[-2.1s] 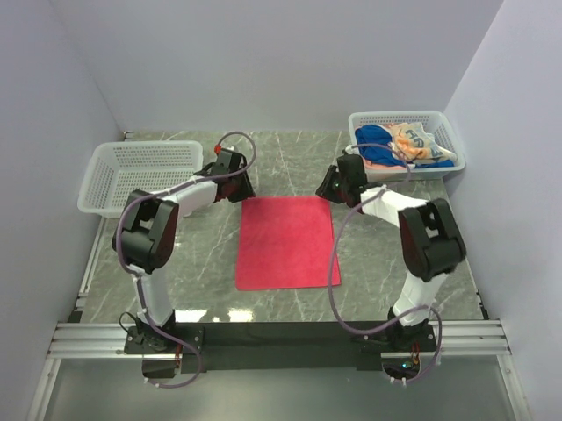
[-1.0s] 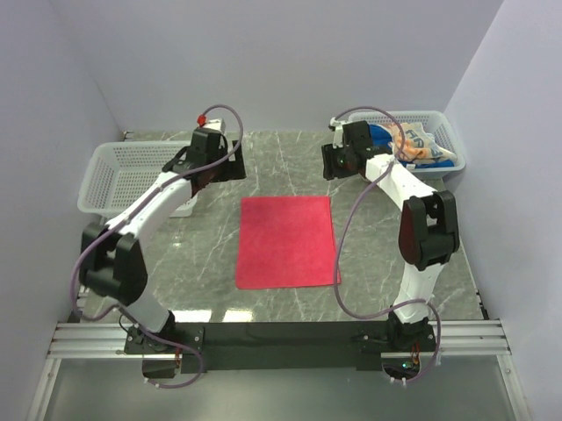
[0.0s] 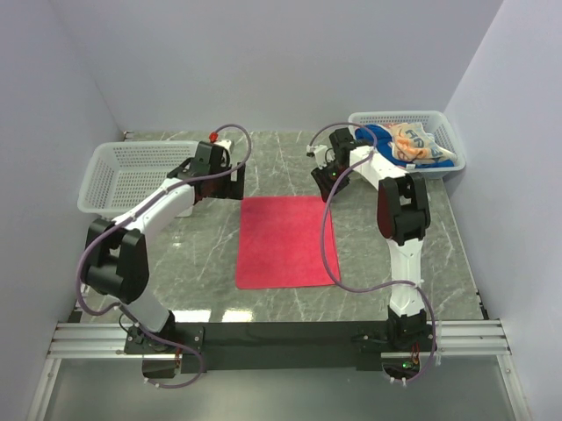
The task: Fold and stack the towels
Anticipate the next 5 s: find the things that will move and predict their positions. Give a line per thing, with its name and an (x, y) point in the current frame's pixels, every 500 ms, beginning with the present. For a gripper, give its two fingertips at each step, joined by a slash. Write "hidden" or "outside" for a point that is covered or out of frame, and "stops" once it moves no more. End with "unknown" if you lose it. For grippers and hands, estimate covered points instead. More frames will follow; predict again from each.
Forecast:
red towel: (287, 242) (287, 242) (287, 242) (287, 242) (287, 242) (285, 241) (284, 232) (281, 166) (282, 193) (290, 238) (280, 221)
robot's left gripper: (215, 191)/(243, 194) (226, 188)/(251, 194) (234, 190)/(253, 198) (241, 191)/(252, 199) (243, 196)/(252, 202) (244, 197)/(249, 201) (245, 195)/(245, 195) (233, 137)/(233, 137) (229, 166)/(229, 166) (250, 182)/(250, 182) (242, 179)/(242, 179)
robot's right gripper: (323, 201)/(330, 196) (324, 201)/(328, 198) (325, 200)/(325, 200) (325, 200)/(325, 200) (325, 201)/(325, 201) (325, 201)/(325, 201) (323, 194)/(323, 194) (333, 133)/(333, 133) (343, 168)/(343, 168) (330, 181)/(330, 181) (324, 184)/(324, 184)

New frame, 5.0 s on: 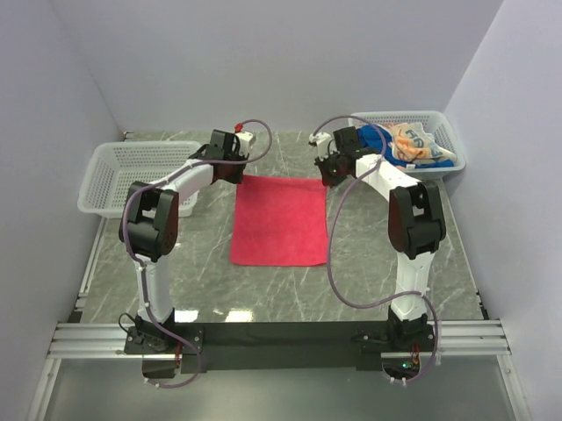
red towel: (280, 221) (282, 219) (282, 226) (282, 232) (282, 235) (281, 241) stops
robot's left gripper: (242, 179)/(242, 179) (241, 182)/(241, 182) (239, 196)/(239, 196) (237, 229)/(237, 229) (234, 225)/(234, 225) (235, 247)/(236, 247) (229, 247)/(241, 245) (231, 228)/(250, 224) (253, 244)/(266, 242) (244, 263)/(257, 261) (241, 261)/(252, 257)
robot's right gripper: (324, 184)/(324, 184) (327, 180)/(327, 180) (329, 200)/(329, 200) (330, 233)/(330, 233) (332, 232)/(332, 232) (330, 244)/(330, 244) (330, 247)/(334, 247) (308, 229)/(322, 227) (295, 237)/(306, 237) (303, 255)/(310, 255) (314, 250)/(320, 252)

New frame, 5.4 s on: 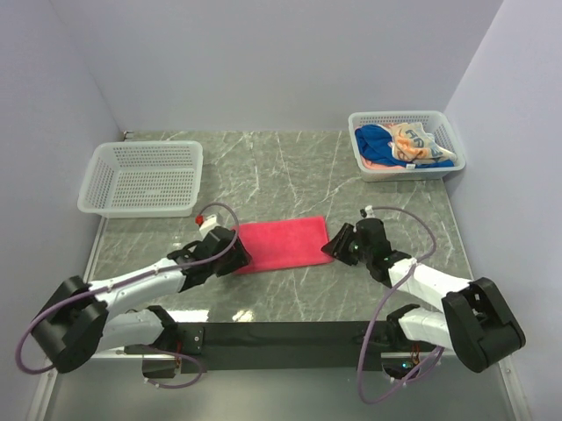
robot's left gripper: (235, 264)/(250, 257) (229, 240)/(245, 233) (221, 232)/(236, 224) (237, 221)/(244, 217) (231, 228)/(233, 226) (206, 212)/(225, 200) (157, 217)/(183, 201) (159, 228)/(186, 213) (161, 227)/(188, 213) (192, 238)/(213, 222) (229, 253)/(246, 235)
robot's right gripper: (322, 248)/(328, 251) (312, 211)/(317, 214) (314, 206)/(322, 209) (307, 219)/(315, 222) (308, 222)/(315, 226) (287, 218)/(305, 218) (235, 262)/(251, 247) (231, 271)/(243, 257) (239, 261)/(239, 261) (246, 256)/(246, 256) (241, 251)/(241, 251)

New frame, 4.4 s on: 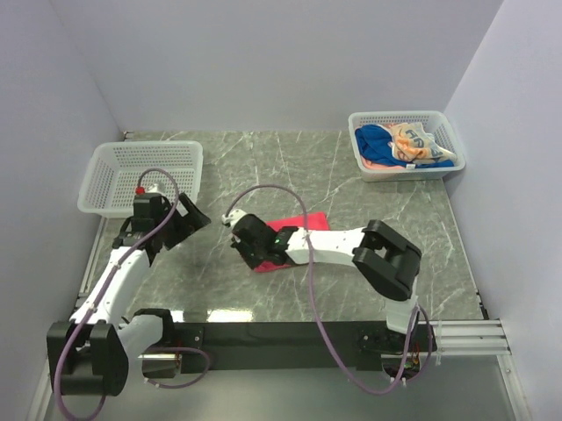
red towel: (287, 241) (283, 241) (280, 242) (271, 233) (248, 210) (226, 186) (205, 171) (188, 163) (180, 166) (173, 171) (167, 179)
robot's left gripper: (187, 235)/(209, 220) (227, 253)/(244, 236) (239, 244)/(250, 231) (241, 243)/(241, 242) (233, 204)/(234, 204) (213, 159)/(213, 158) (183, 142)/(183, 142) (159, 143)/(159, 143) (144, 152)/(145, 152) (137, 163)/(137, 164) (135, 168)/(135, 168)
robot's right gripper: (247, 258)/(247, 258) (242, 251)/(242, 251) (239, 251)/(239, 251) (237, 261)/(252, 249) (268, 261)/(288, 246) (286, 265)/(306, 249) (286, 269)/(307, 252) (282, 267)/(301, 249) (279, 267)/(298, 248) (274, 266)/(293, 247) (275, 269)/(292, 249)

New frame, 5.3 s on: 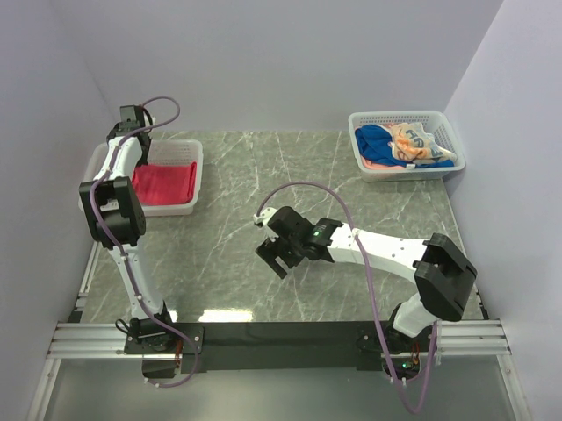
red towel: (164, 184) (160, 184) (152, 184) stops
cream towel with RABBIT print: (416, 144) (416, 144) (416, 144) (416, 144) (416, 144) (416, 143) (364, 113) (299, 200) (274, 242) stops
robot's left gripper: (132, 165)/(132, 165) (123, 170)/(134, 172) (104, 166)/(126, 167) (136, 143)/(169, 135) (207, 215)/(234, 217) (210, 217)/(236, 219) (209, 214)/(235, 216) (204, 208)/(231, 210) (211, 210)/(237, 205) (219, 219)/(235, 214) (220, 218)/(236, 214)
robot's right gripper: (275, 269)/(293, 249) (275, 269)/(293, 249) (278, 261)/(297, 242) (342, 156)/(370, 156) (389, 132)/(412, 136) (408, 137)/(408, 137) (379, 77)/(379, 77) (289, 212)/(292, 210) (289, 245)/(307, 234) (294, 232)/(312, 224) (291, 222)/(309, 215)

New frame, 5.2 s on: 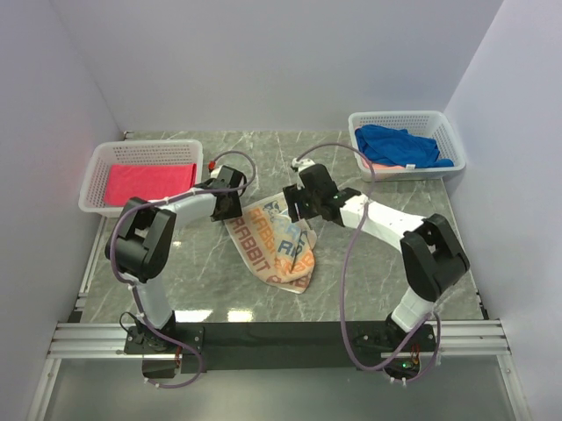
cream towel with RABBIT print: (274, 242) (274, 242) (274, 242) (274, 241) (274, 241) (275, 196) (277, 139) (278, 150) (279, 182) (279, 210) (281, 203)
robot's left gripper: (222, 218)/(235, 215) (232, 217)/(232, 217) (233, 217)/(233, 217) (233, 218)/(233, 218) (233, 218)/(233, 218) (232, 196)/(232, 196) (222, 89)/(222, 89) (213, 97)/(213, 97) (216, 100)/(216, 100) (245, 137)/(245, 137) (243, 132)/(243, 132)
robot's right gripper: (290, 214)/(308, 208) (279, 198)/(296, 192) (282, 196)/(295, 193) (281, 193)/(292, 190) (285, 193)/(287, 192) (287, 182)/(287, 182) (313, 81)/(313, 81) (335, 102)/(335, 102) (335, 112)/(335, 112) (316, 137)/(316, 137) (312, 133)/(312, 133)

